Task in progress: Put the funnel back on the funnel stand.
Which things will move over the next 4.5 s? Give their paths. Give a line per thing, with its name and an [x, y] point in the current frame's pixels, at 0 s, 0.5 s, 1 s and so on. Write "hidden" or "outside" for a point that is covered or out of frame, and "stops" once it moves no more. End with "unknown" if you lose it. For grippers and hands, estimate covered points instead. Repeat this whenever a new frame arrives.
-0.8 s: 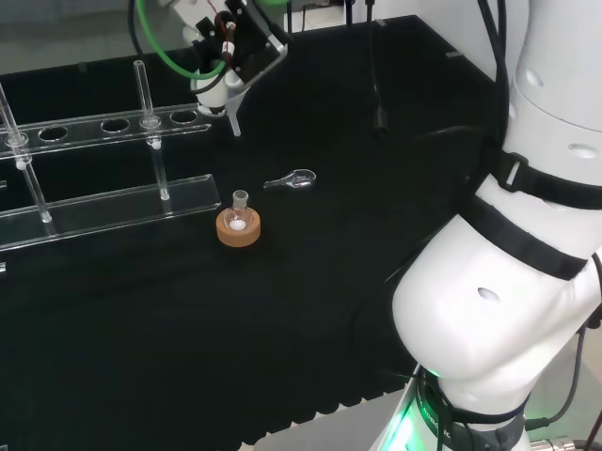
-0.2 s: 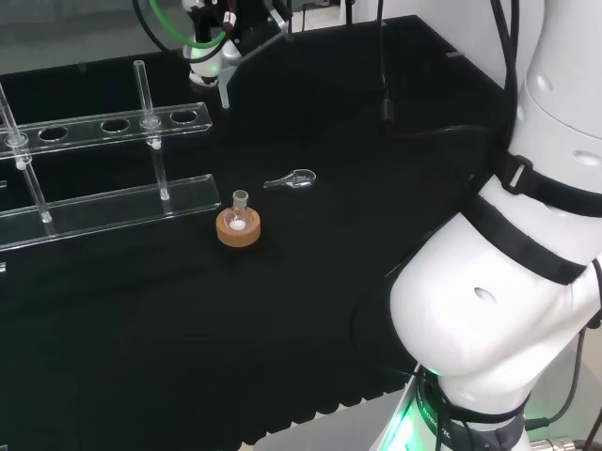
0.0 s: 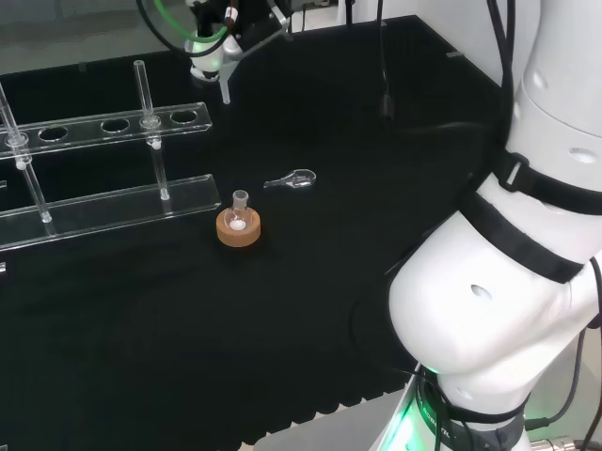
translucent plastic funnel: [219, 63] [225, 47] [182, 54] [173, 63] [179, 73] [181, 86] [183, 97] [184, 106] stops
robot's hand: [218, 51] [221, 33] [177, 41] [168, 52] [176, 63] [178, 74] [180, 90] [175, 95] [162, 74] [169, 37]

